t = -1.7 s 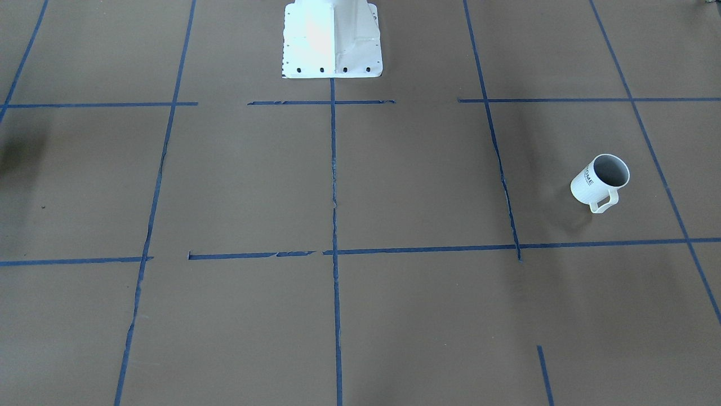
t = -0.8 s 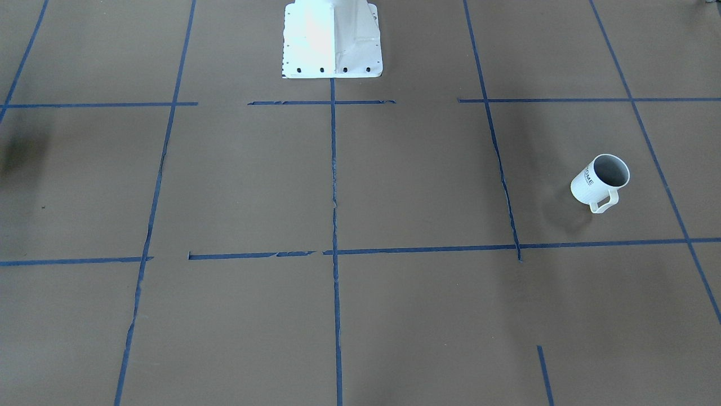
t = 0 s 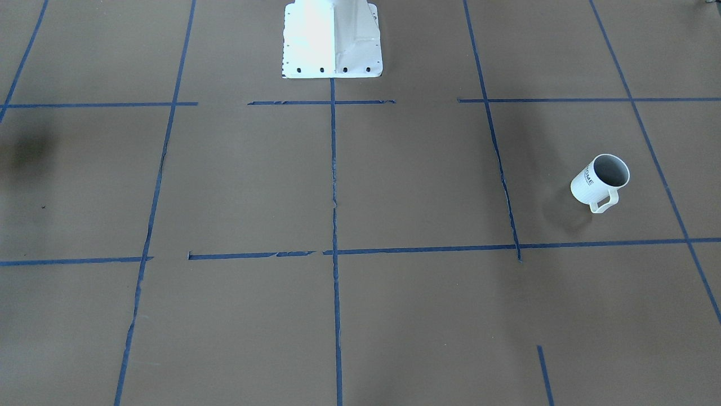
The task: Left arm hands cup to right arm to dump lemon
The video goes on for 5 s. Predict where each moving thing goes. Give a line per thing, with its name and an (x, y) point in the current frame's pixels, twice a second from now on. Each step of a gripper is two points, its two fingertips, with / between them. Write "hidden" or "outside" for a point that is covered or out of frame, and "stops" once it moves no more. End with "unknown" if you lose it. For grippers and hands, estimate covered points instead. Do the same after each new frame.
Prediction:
white mug: (599, 183) (599, 183) (599, 183) (599, 183) (599, 183) (600, 181) (601, 174) (595, 158) (542, 157) (481, 160) (448, 153)
robot's left gripper: outside outside (715, 172)/(678, 168) (678, 176)/(643, 173) (655, 177)/(620, 173) (643, 176)/(611, 173) (625, 174)/(623, 174) (623, 149)/(621, 149) (581, 147)/(580, 147) (489, 143)/(488, 144) (449, 134)/(448, 135)
robot's right gripper: outside outside outside outside outside outside outside outside outside (43, 193)/outside (182, 181)/(132, 223)

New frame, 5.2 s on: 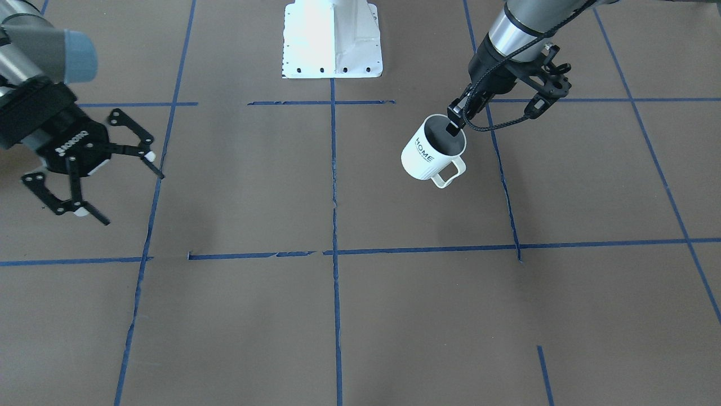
white mug: (434, 150) (402, 154) (372, 152) (349, 135) (332, 123) (328, 119) (323, 115) (320, 115) (317, 116) (296, 126) (224, 159)
robot's left gripper: (439, 135)/(438, 136) (402, 140)/(401, 141) (378, 131)/(377, 132) (358, 114)/(356, 115) (347, 104)/(346, 105) (343, 100)/(341, 101) (340, 97)/(338, 98) (337, 95)/(335, 96) (344, 86)/(323, 92) (405, 106)/(364, 112) (481, 141)/(436, 140)
robot's right gripper: (240, 163)/(198, 205) (311, 124)/(280, 161) (329, 112)/(300, 145) (331, 111)/(303, 143) (330, 112)/(303, 144) (331, 111)/(303, 143) (331, 111)/(303, 143) (331, 111)/(304, 143) (328, 116)/(303, 145) (318, 129)/(290, 158) (254, 168)/(213, 197)

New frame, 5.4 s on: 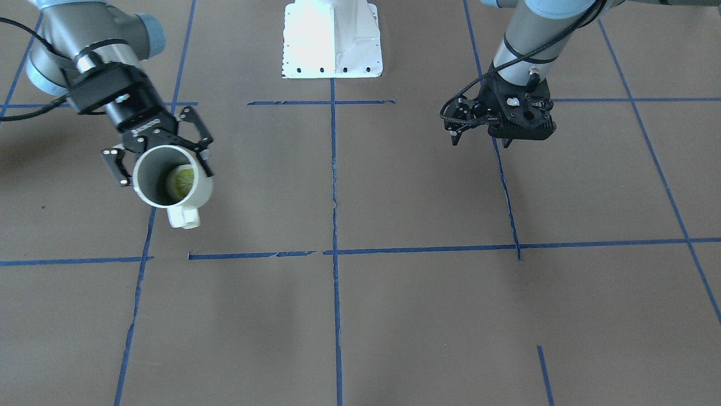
robot's right gripper: (145, 193)/(96, 214) (16, 175)/outside outside outside outside outside outside outside outside outside outside

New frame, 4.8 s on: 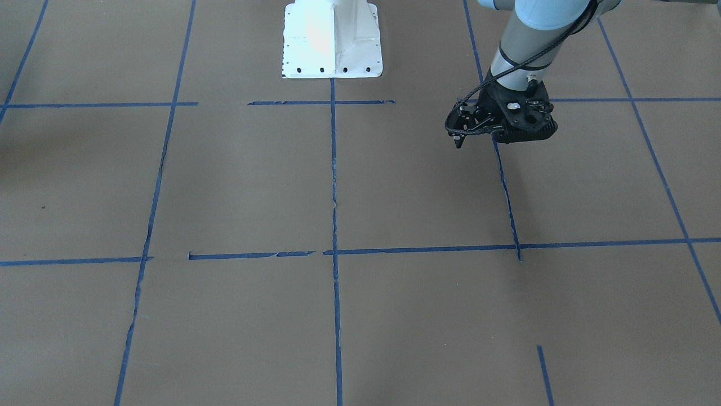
robot's left gripper: (503, 143)/(458, 147) (502, 143)/(458, 147) (502, 143)/(458, 147) (502, 143)/(458, 147) (502, 143)/(457, 147) (501, 143)/(457, 147) (501, 143)/(457, 147) (501, 142)/(457, 146) (501, 142)/(457, 146) (500, 143)/(456, 146) (490, 144)/(442, 146)

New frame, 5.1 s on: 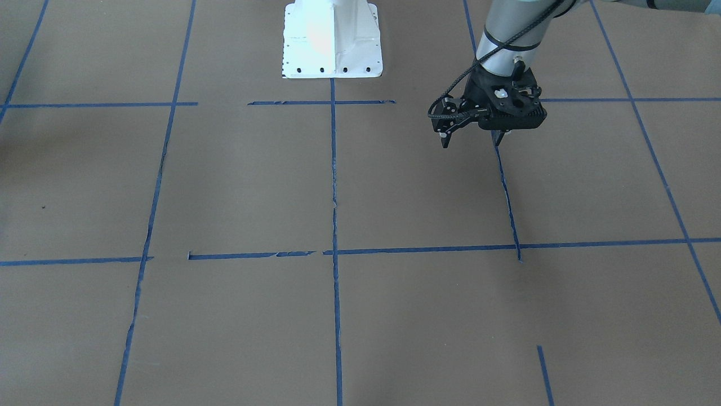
white mug: hidden hidden hidden (199, 216) (277, 204) (306, 186) (335, 169) (351, 157) (353, 152) (356, 147) (361, 144)
robot's left gripper: (488, 143)/(440, 144) (481, 139)/(432, 138) (450, 146)/(404, 139) (449, 148)/(403, 145) (424, 140)/(386, 147) (396, 134)/(365, 143) (391, 131)/(360, 138) (390, 133)/(363, 140) (398, 137)/(374, 145) stops
robot's right gripper: outside outside (87, 201)/(31, 226) (232, 226)/(184, 245) (301, 213)/(258, 226) (340, 194)/(300, 204) (357, 176)/(321, 191) (369, 157)/(335, 175) (369, 153)/(335, 172) (371, 153)/(337, 171) (374, 150)/(341, 167)

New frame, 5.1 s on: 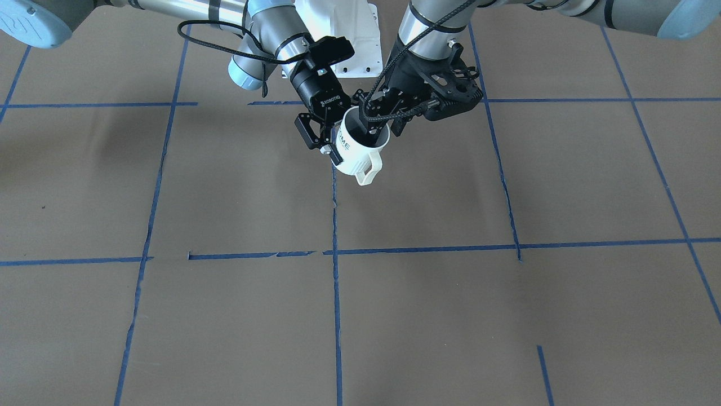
white mug: (362, 143) (363, 143) (363, 143) (363, 142) (363, 142) (363, 142) (363, 142) (363, 142) (382, 161) (425, 180) (515, 193)
robot's left gripper: (393, 136)/(370, 143) (391, 133)/(369, 139) (387, 130)/(366, 136) (387, 132)/(372, 137) (387, 132)/(373, 136) (377, 129)/(375, 130) (378, 130)/(377, 131) (381, 134)/(379, 134) (403, 154)/(402, 154) (474, 189)/(473, 189) (543, 180)/(542, 180)
robot's right gripper: (374, 150)/(342, 167) (374, 150)/(342, 166) (375, 148)/(343, 165) (375, 148)/(343, 165) (375, 149)/(343, 165) (376, 147)/(340, 165) (375, 147)/(339, 165) (375, 144)/(341, 163) (377, 143)/(342, 161) (377, 141)/(342, 161) (348, 197)/(306, 216)

